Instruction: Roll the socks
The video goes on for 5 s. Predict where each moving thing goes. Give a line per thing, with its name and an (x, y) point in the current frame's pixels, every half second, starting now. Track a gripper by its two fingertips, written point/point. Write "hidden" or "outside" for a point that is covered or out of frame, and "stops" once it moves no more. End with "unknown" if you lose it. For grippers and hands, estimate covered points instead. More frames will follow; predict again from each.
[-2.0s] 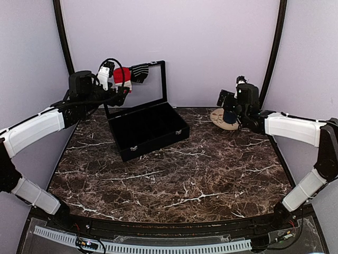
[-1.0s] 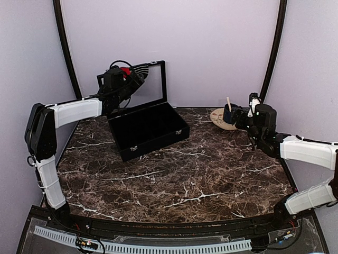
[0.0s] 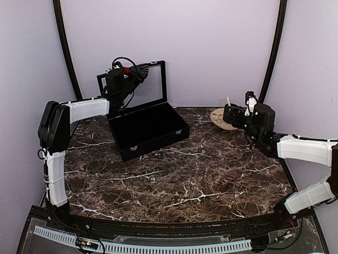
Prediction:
robot's left gripper: (137, 77)/(144, 68) (138, 77)/(144, 70) (139, 72)/(142, 69) (141, 71)/(142, 70) (138, 92)/(145, 85) (135, 80)/(141, 73) (133, 76)/(138, 70) (137, 75)/(140, 72) (140, 73)/(140, 73) (142, 80)/(142, 80) (144, 79)/(144, 79)
robot's right gripper: (226, 107)/(243, 111) (226, 106)/(243, 110) (225, 106)/(242, 110) (225, 105)/(242, 110) (224, 106)/(241, 110) (217, 103)/(235, 107) (210, 101)/(230, 104) (206, 103)/(226, 106) (203, 104)/(223, 107) (203, 105)/(224, 107) (205, 104)/(226, 106)

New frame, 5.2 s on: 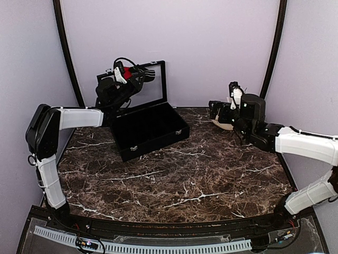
black striped sock: (145, 75) (150, 81) (186, 126) (189, 156) (191, 185) (194, 180) (197, 175) (203, 174) (206, 172) stops
robot's left gripper: (145, 75)/(145, 75) (153, 68)/(153, 67) (191, 109)/(191, 109) (221, 143)/(221, 143) (190, 183)/(191, 183) (192, 172)/(192, 172) (199, 165)/(199, 165) (205, 172)/(213, 164) (210, 167)/(218, 157) (201, 174)/(209, 164) (196, 172)/(205, 162)
robot's right gripper: (209, 103)/(230, 105) (222, 101)/(243, 104) (238, 111)/(259, 118) (250, 116)/(269, 127) (238, 124)/(258, 132) (225, 138)/(245, 142) (227, 144)/(247, 147) (229, 147)/(250, 151) (228, 149)/(249, 153) (214, 165)/(237, 163) (208, 171)/(231, 167)

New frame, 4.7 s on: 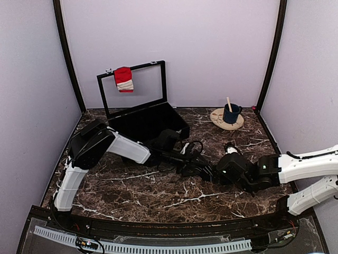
robot's left gripper: (199, 174)/(208, 165) (195, 172)/(204, 162) (195, 172)/(203, 161) (195, 172)/(203, 162) (194, 172)/(203, 161) (194, 172)/(202, 161) (193, 172)/(201, 162) (190, 174)/(198, 164) (186, 179)/(195, 169) (188, 180)/(198, 172) (191, 163)/(200, 156)
robot's right gripper: (212, 169)/(235, 167) (205, 172)/(227, 166) (210, 168)/(216, 167) (217, 162)/(217, 162) (204, 169)/(212, 167) (204, 173)/(211, 172) (215, 163)/(215, 163) (221, 158)/(230, 158) (211, 157)/(219, 156) (203, 174)/(209, 172) (202, 168)/(207, 168)

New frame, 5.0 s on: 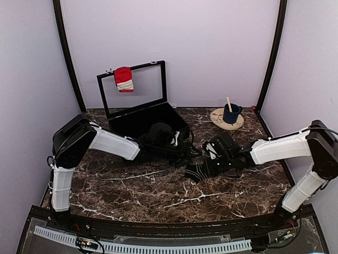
black striped sock: (201, 171) (201, 171) (203, 172) (202, 177) (200, 184) (198, 187) (193, 186) (187, 182) stops
robot's left gripper: (192, 162)/(201, 155) (188, 169)/(197, 162) (189, 173)/(198, 166) (185, 181)/(194, 175) (183, 194)/(194, 190) (181, 194)/(193, 190) (176, 189)/(188, 187) (165, 188)/(177, 189) (158, 144)/(173, 158) (158, 140)/(171, 156) (169, 172)/(177, 187)
robot's right gripper: (202, 169)/(207, 168) (206, 166)/(211, 165) (216, 159)/(221, 158) (222, 157)/(227, 156) (215, 168)/(220, 168) (209, 182)/(212, 181) (193, 175)/(196, 174) (184, 169)/(190, 167) (193, 144)/(214, 139) (198, 113)/(219, 112) (209, 139)/(229, 138)

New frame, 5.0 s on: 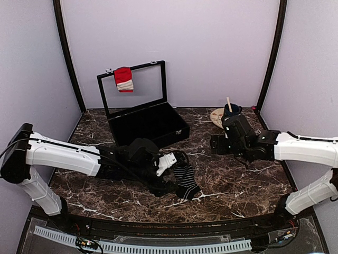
robot's left gripper: (170, 174)/(178, 189) (194, 183)/(199, 198) (179, 189)/(183, 203) (183, 188)/(186, 202) (192, 189)/(194, 201) (190, 192)/(192, 204) (190, 189)/(193, 200) (189, 192)/(192, 200) (189, 197)/(189, 199) (187, 197)/(187, 198) (184, 200)/(184, 201)
robot's right gripper: (210, 141)/(230, 140) (221, 156)/(238, 156) (225, 154)/(240, 156) (224, 153)/(240, 155) (224, 153)/(240, 155) (224, 153)/(239, 155) (223, 154)/(239, 155) (222, 153)/(237, 154) (221, 153)/(236, 154) (219, 153)/(234, 154) (218, 155)/(231, 155)

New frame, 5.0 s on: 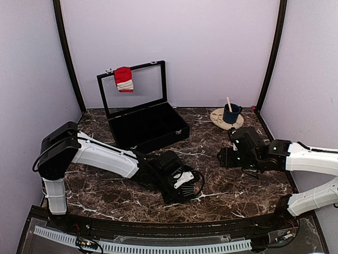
black striped sock: (185, 182) (184, 183) (183, 185) (182, 186) stops
robot's left gripper: (183, 201)/(183, 201) (181, 197)/(182, 198) (179, 201)/(180, 201) (179, 199)/(179, 200) (178, 202)/(178, 202) (179, 203)/(179, 203) (179, 202)/(179, 202) (178, 202)/(179, 202) (176, 202)/(179, 203) (173, 197)/(177, 199) (169, 191)/(173, 193)
robot's right gripper: (217, 156)/(231, 156) (209, 169)/(223, 165) (195, 197)/(209, 186) (188, 210)/(201, 195) (183, 211)/(195, 194) (181, 209)/(192, 192) (180, 208)/(190, 193) (182, 203)/(186, 198) (185, 203)/(186, 202) stops

